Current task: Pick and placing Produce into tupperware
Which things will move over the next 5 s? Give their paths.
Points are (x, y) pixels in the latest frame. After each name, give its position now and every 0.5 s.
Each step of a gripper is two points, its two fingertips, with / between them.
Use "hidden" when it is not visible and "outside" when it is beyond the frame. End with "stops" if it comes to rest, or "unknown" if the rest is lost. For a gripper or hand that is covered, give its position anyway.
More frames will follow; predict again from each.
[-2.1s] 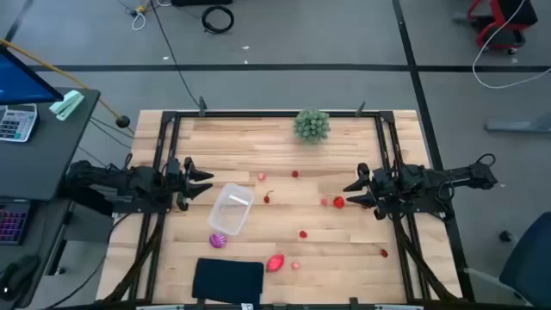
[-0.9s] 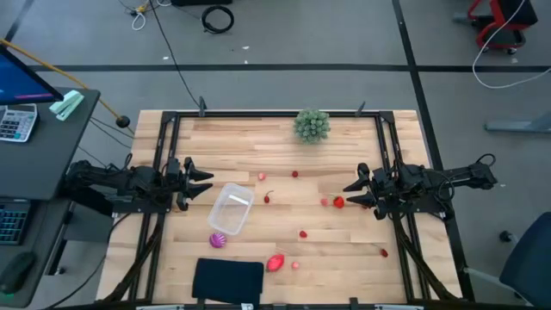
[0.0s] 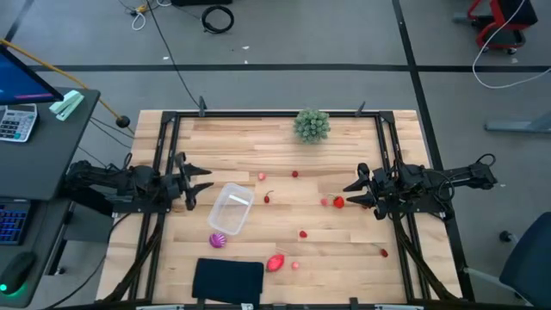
robot's left gripper: (211, 173)/(213, 184) (206, 166)/(207, 177) (185, 149)/(190, 160) (193, 133)/(199, 142) (205, 130)/(211, 137) (196, 123)/(199, 127) (201, 129)/(203, 133) (211, 142)/(212, 146) stops
robot's right gripper: (346, 200)/(343, 191) (346, 200)/(343, 191) (345, 191)/(343, 182) (351, 178)/(351, 168) (342, 163)/(345, 156) (325, 170)/(328, 163) (300, 178)/(302, 169) (333, 197)/(338, 190) (362, 248)/(368, 241) (372, 253)/(378, 246) (372, 254)/(378, 247)

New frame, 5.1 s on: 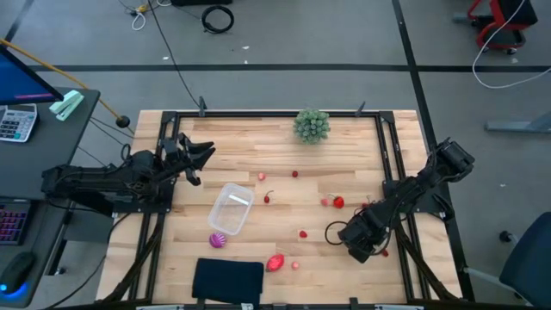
dark red cherry with stem: (384, 252) (384, 252) (384, 252) hidden hidden (240, 196) hidden (241, 199) stops
robot's right gripper: (372, 253)/(377, 246) (374, 248)/(380, 241) (375, 250)/(380, 245) (370, 243)/(370, 243) (290, 192)/(290, 192) (251, 185)/(251, 185) (237, 201)/(237, 200) (232, 195)/(232, 193) (263, 185)/(265, 178) (287, 173)/(292, 165) (293, 180)/(298, 173)

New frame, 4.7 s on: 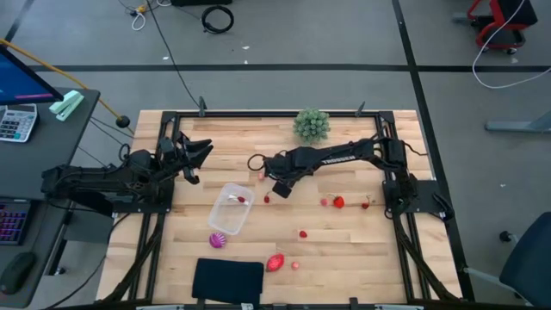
robot's right gripper: (289, 178)/(293, 171) (294, 181)/(299, 174) (296, 180)/(301, 173) (295, 181)/(301, 174) (299, 184)/(305, 177) (298, 179)/(303, 173) (299, 177)/(302, 173) (293, 176)/(293, 176) (250, 188)/(250, 188) (242, 204)/(242, 203) (241, 196)/(243, 188)

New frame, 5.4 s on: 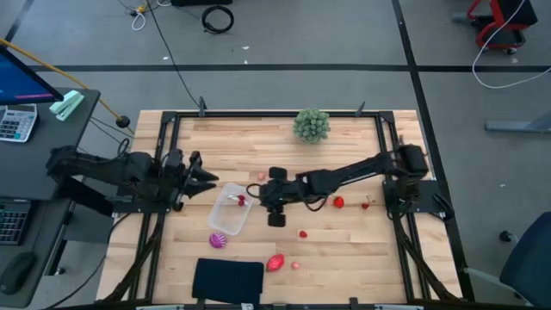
robot's left gripper: (219, 179)/(217, 186) (232, 202)/(232, 208) (231, 230)/(233, 235) (217, 232)/(220, 235) (205, 239)/(206, 240) (204, 244)/(204, 245) (210, 244)/(212, 246) (211, 242)/(222, 253) (213, 232)/(226, 243) (213, 233)/(225, 242) (215, 239)/(227, 248)
robot's right gripper: (260, 205)/(261, 195) (286, 205)/(287, 195) (286, 201)/(287, 191) stops

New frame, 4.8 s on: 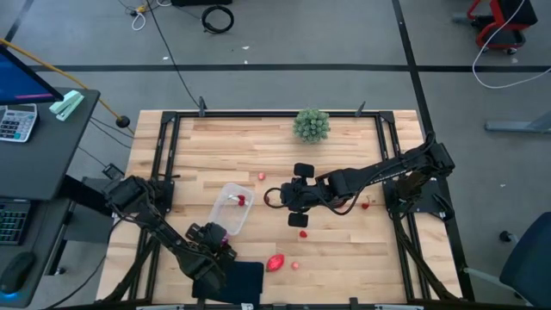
purple striped toy onion: (220, 240) hidden hidden hidden hidden (240, 208) stops
robot's left gripper: (214, 234)/(225, 243) (218, 242)/(230, 251) (219, 219)/(232, 229) (225, 201)/(235, 212) (241, 186)/(250, 200) (262, 165)/(270, 177) (257, 172)/(266, 182) (260, 175)/(265, 181) (264, 184)/(266, 186) (237, 216)/(239, 219) (235, 218)/(241, 228)
robot's right gripper: (284, 200)/(285, 190) (284, 200)/(285, 190) (284, 200)/(285, 190) (284, 200)/(285, 191) (303, 220)/(303, 210) (311, 219)/(314, 210) (311, 222)/(313, 213) (310, 219)/(312, 210) (310, 218)/(312, 209) (309, 222)/(312, 213) (293, 248)/(291, 237)

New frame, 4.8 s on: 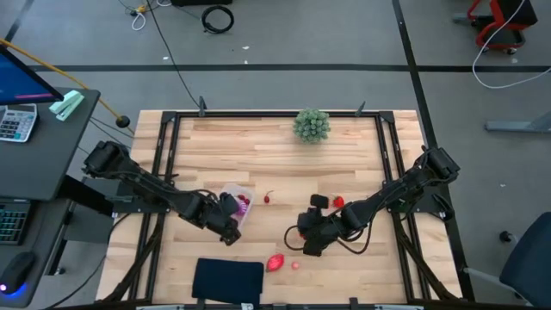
red oval toy fruit: (275, 263) (275, 263) (275, 263) (275, 263) hidden hidden (257, 233) (231, 209) stops
robot's left gripper: (230, 217)/(236, 225) (235, 218)/(241, 229) (236, 218)/(241, 228) (236, 219)/(241, 229) (236, 220)/(241, 229) (237, 221)/(242, 230) (232, 200)/(234, 209) (215, 149)/(219, 158) (213, 150)/(217, 158) (213, 151)/(217, 159) (217, 154)/(222, 162)
robot's right gripper: (298, 230)/(300, 220) (289, 260)/(284, 250) (283, 273)/(274, 257) (276, 280)/(266, 265) (279, 273)/(271, 258) (276, 267)/(271, 257) (248, 237)/(244, 223) (219, 218)/(217, 205) (219, 218)/(216, 204) (253, 203)/(251, 189) (263, 208)/(262, 196)

